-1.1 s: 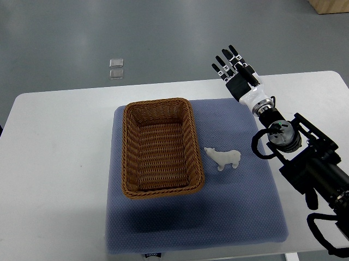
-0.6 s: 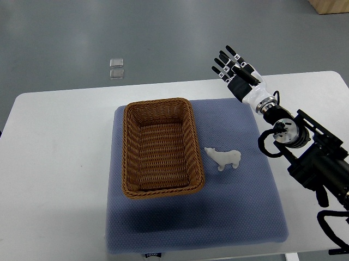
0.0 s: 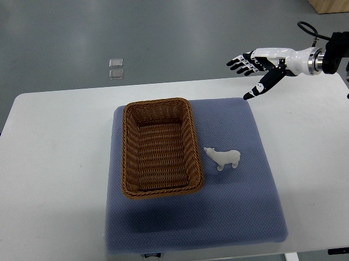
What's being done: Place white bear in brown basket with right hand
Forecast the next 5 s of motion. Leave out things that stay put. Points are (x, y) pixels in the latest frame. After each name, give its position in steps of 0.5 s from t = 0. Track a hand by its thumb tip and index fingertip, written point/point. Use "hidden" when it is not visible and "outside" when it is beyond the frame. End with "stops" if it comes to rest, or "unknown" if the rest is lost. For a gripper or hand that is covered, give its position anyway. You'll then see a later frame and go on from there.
white toy bear: (223, 158) (223, 158) (223, 158) (223, 158) (224, 154) (230, 134) (215, 112) (173, 110) (155, 133) (156, 141) (155, 146)
black and white robot hand: (245, 98)/(227, 64) (244, 124)/(220, 94) (232, 153)/(209, 125) (229, 161)/(210, 135) (227, 162)/(212, 140) (230, 143)/(220, 122) (212, 122)/(207, 101) (171, 121)/(165, 98) (153, 143)/(147, 121) (155, 152)/(149, 130) (162, 143)/(144, 107)

